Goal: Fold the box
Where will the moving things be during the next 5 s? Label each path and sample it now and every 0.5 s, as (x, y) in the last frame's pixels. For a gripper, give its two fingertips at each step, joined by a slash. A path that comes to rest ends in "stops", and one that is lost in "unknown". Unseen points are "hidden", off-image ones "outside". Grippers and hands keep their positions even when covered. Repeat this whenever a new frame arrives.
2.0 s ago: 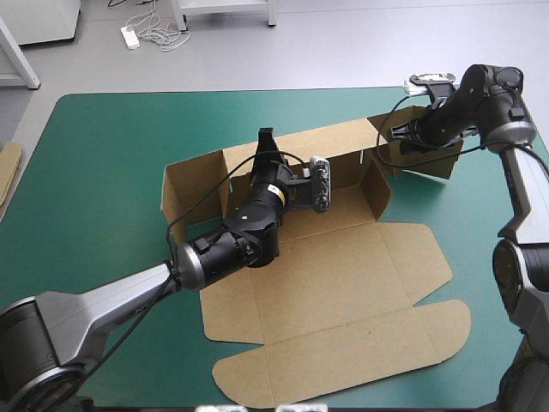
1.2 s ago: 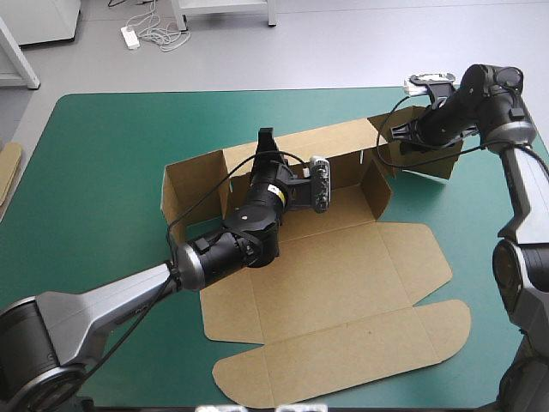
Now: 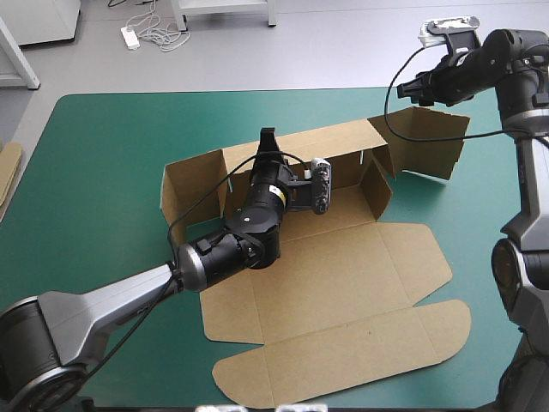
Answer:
right gripper: (412, 100)/(420, 105) (406, 85)/(413, 91) (401, 96)/(408, 101) (399, 107)/(405, 112) (397, 118)/(402, 124) (398, 133)/(403, 139) (398, 148)/(402, 155) (395, 166)/(398, 173) (390, 184)/(393, 191) (382, 190)/(385, 197) (374, 183)/(378, 190)

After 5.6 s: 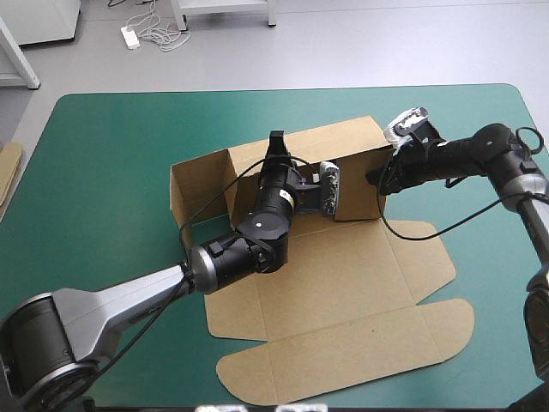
brown cardboard box: (320, 255) (320, 255) (321, 257) (325, 266) (329, 265) (327, 262) (331, 259) (338, 256) (340, 251) (335, 240) (333, 233)
left gripper: (277, 132)/(277, 141) (275, 132)/(275, 140) (276, 131)/(276, 140) (290, 135)/(295, 145) (275, 132)/(309, 150) (157, 79)/(249, 132) (127, 95)/(194, 142) (121, 130)/(141, 160) (118, 156)/(107, 173) (122, 160)/(109, 176) (125, 162)/(111, 176)
right gripper: (366, 175)/(370, 182) (370, 167)/(373, 174) (373, 161)/(376, 168) (366, 162)/(369, 169) (369, 160)/(372, 167) (372, 164)/(376, 172) (383, 160)/(388, 166) (395, 155)/(402, 158) (392, 145)/(400, 147) (369, 134)/(379, 136) (373, 136)/(387, 138)

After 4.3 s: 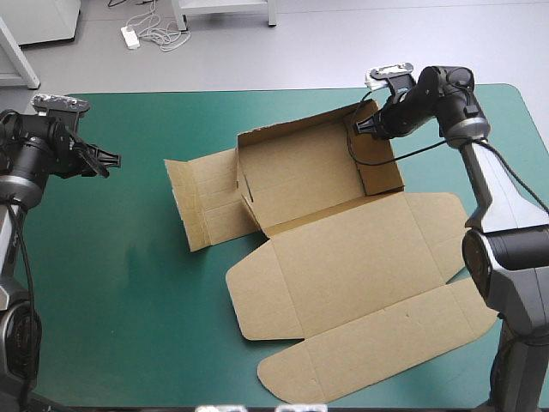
brown cardboard box: (338, 245) (333, 233) (333, 233) (333, 233) (333, 233) (334, 232) (338, 223) (364, 177) (360, 153) (340, 156) (354, 198)
left gripper: (119, 160)/(108, 175) (124, 161)/(111, 176) (126, 163)/(112, 177) (128, 163)/(113, 176) (130, 162)/(114, 176) (132, 162)/(115, 176) (134, 161)/(116, 175) (126, 157)/(110, 170) (145, 163)/(144, 172) (177, 136)/(178, 143) (231, 128)/(232, 134)
right gripper: (374, 136)/(383, 137) (364, 132)/(377, 135) (382, 139)/(399, 142) (374, 145)/(390, 146) (366, 150)/(382, 150) (369, 149)/(381, 148) (381, 136)/(388, 135) (432, 99)/(439, 100) (454, 74)/(461, 78) (447, 73)/(454, 77) (417, 106)/(425, 107)

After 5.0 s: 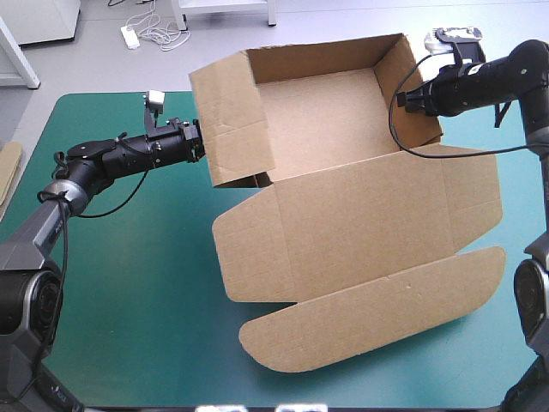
brown cardboard box: (355, 201) (356, 195) (356, 191) (355, 190) (349, 192) (335, 198) (320, 201) (319, 204) (310, 214) (296, 225) (296, 228)
left gripper: (235, 127)/(236, 133) (238, 126)/(239, 132) (245, 123)/(246, 129) (257, 115)/(257, 122) (261, 116)/(261, 122) (257, 124)/(257, 131) (250, 141)/(245, 144) (249, 149)/(241, 150) (241, 155)/(234, 155) (231, 161)/(223, 161) (234, 160)/(223, 159)
right gripper: (415, 108)/(423, 110) (415, 108)/(422, 110) (414, 109)/(422, 110) (412, 110)/(419, 112) (406, 113)/(414, 114) (390, 121)/(398, 122) (377, 127)/(384, 128) (374, 131)/(382, 132) (366, 143)/(374, 143) (356, 157)/(363, 156) (353, 156)/(365, 155)

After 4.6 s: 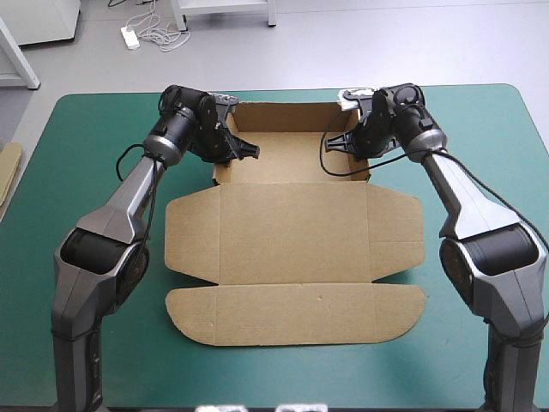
brown cardboard box: (294, 227) (296, 228) (297, 229) (298, 230) (298, 230) (298, 230) (298, 230) (298, 230) (307, 234) (338, 242) (391, 239)
left gripper: (230, 162)/(222, 162) (235, 159)/(223, 159) (240, 157)/(225, 155) (232, 160)/(211, 157) (177, 185)/(143, 175) (138, 214)/(96, 199) (128, 249)/(85, 234) (117, 283)/(75, 269) (110, 306)/(69, 292) stops
right gripper: (354, 159)/(362, 158) (353, 156)/(365, 155) (352, 153)/(369, 152) (353, 148)/(373, 147) (362, 135)/(378, 134) (366, 131)/(379, 129) (360, 141)/(373, 139) (354, 151)/(368, 150) (357, 158)/(370, 156) (386, 158)/(394, 156) (456, 162)/(464, 161)

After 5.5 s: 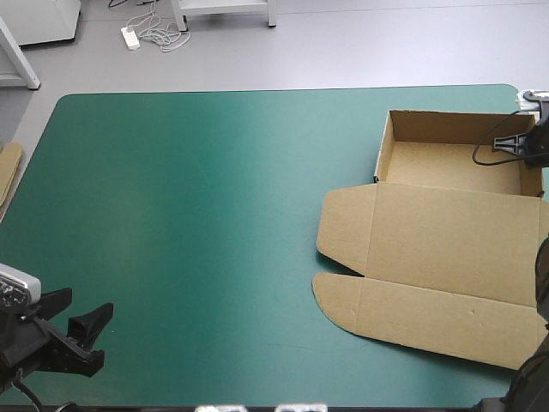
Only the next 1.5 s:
left gripper: (112, 306)/(70, 292) (109, 304)/(68, 290) (106, 302)/(63, 288) (103, 300)/(59, 287)
right gripper: (528, 166)/(536, 166) (519, 174)/(538, 175) (518, 166)/(542, 167) (526, 142)/(547, 144)

